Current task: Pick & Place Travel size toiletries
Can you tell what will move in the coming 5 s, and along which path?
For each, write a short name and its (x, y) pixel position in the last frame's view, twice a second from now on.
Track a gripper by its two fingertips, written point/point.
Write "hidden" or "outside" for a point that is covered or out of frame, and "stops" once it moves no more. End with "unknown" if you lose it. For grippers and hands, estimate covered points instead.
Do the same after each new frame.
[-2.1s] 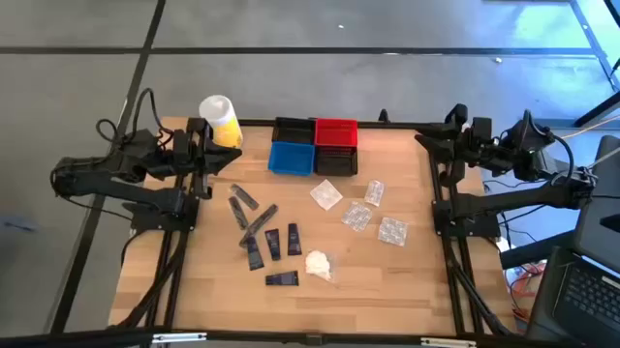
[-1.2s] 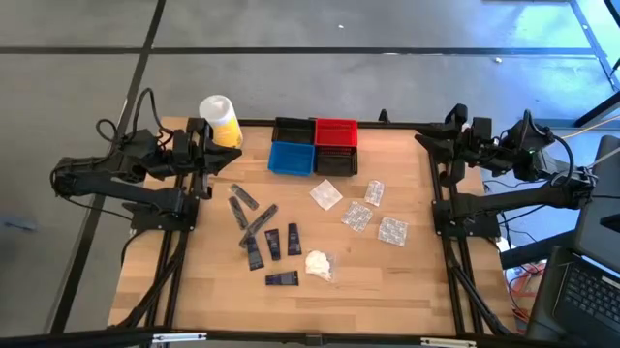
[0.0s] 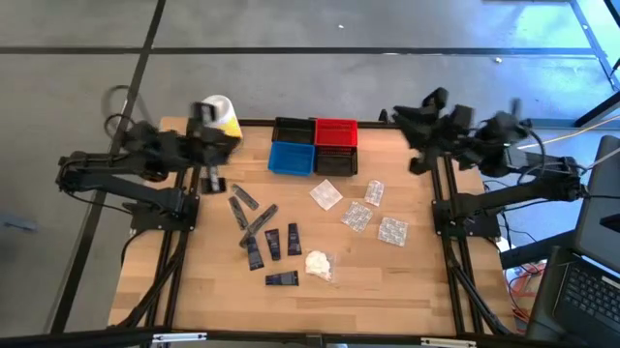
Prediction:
robot's left gripper: (249, 141)/(249, 142) (283, 174)/(283, 174) (284, 184)/(284, 186) (282, 172)/(284, 185) stops
robot's right gripper: (386, 116)/(388, 109) (359, 164)/(361, 158) (384, 176)/(387, 170) (389, 171)/(393, 166) (375, 186)/(384, 175) (367, 191)/(378, 181) (364, 209)/(372, 197) (372, 208)/(378, 196) (372, 207)/(378, 195) (369, 210)/(374, 197) (371, 202)/(375, 192)

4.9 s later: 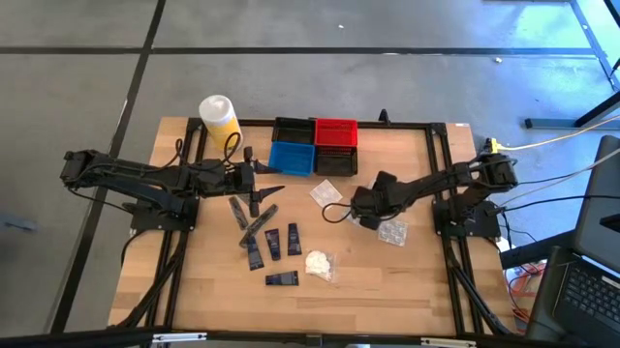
small silver blister pack: (374, 193) hidden hidden hidden hidden (356, 180) (352, 182) (347, 185) stops
robot's right gripper: (370, 203)/(375, 192) (373, 199)/(374, 198) (368, 200)/(368, 200) (358, 200)/(358, 199) (362, 194)/(362, 194) (363, 174)/(363, 174) (349, 157)/(349, 157) (351, 172)/(352, 171) (354, 188)/(358, 180) stops

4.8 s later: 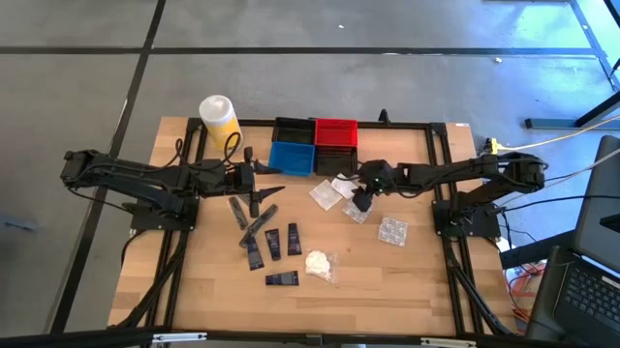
robot's right gripper: (352, 191)/(359, 182) (351, 192)/(356, 183) (350, 192)/(356, 184) (349, 192)/(352, 186) (344, 201)/(345, 198) (346, 200)/(347, 195) (347, 207)/(350, 197) (345, 203)/(348, 194) (345, 201)/(346, 197) stops

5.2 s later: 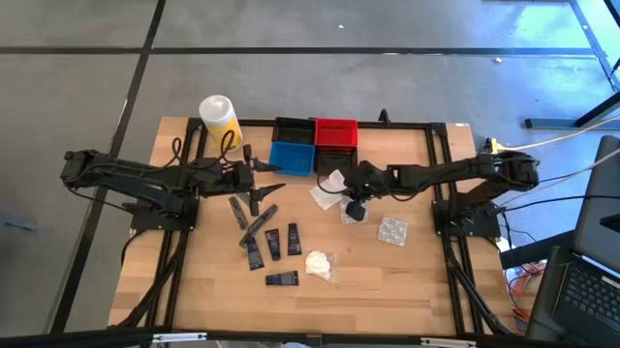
small silver blister pack: (339, 181) (342, 166) (341, 158) (339, 151) (337, 154) (333, 154) (333, 157) (333, 157) (334, 161) stops
robot's right gripper: (343, 193)/(343, 193) (345, 177)/(345, 177) (348, 155)/(348, 155) (348, 160)/(348, 160) (348, 166)/(348, 166) (342, 164)/(342, 164) (343, 166)/(343, 166) (343, 166)/(343, 166) (344, 168)/(345, 160) (339, 170)/(340, 163) (336, 171)/(336, 169)

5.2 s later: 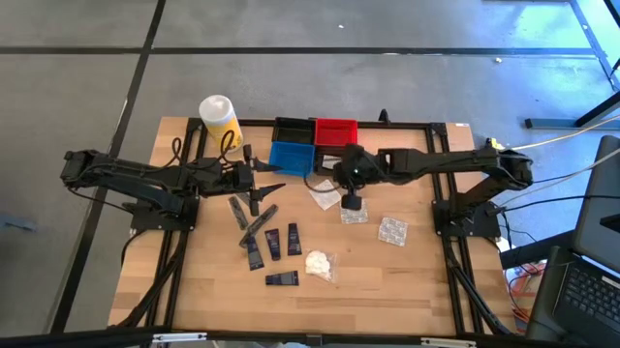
white square blister pack: (325, 194) (325, 194) (325, 194) (325, 194) (325, 194) (325, 195) (325, 196) (323, 198) (319, 200) (320, 191) (328, 177)
robot's right gripper: (334, 181)/(334, 181) (328, 205)/(328, 204) (322, 213)/(323, 206) (318, 216)/(319, 207) (321, 211)/(323, 202) (321, 212)/(322, 205) (321, 209)/(322, 209) (321, 211)/(321, 211) (319, 213)/(319, 212) (322, 205)/(322, 205) (332, 190)/(332, 190)

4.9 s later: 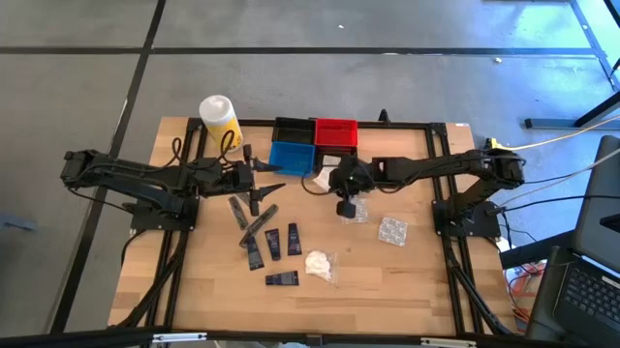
white square blister pack: (327, 178) (331, 167) (336, 160) (339, 158) (338, 160) stops
robot's right gripper: (330, 190)/(330, 190) (336, 179)/(336, 179) (339, 165)/(339, 165) (339, 169)/(339, 169) (342, 166)/(342, 164) (341, 168)/(342, 162) (339, 165)/(340, 157) (353, 167)/(354, 163) (358, 190)/(358, 189) (366, 203)/(366, 201) (370, 216)/(370, 215)

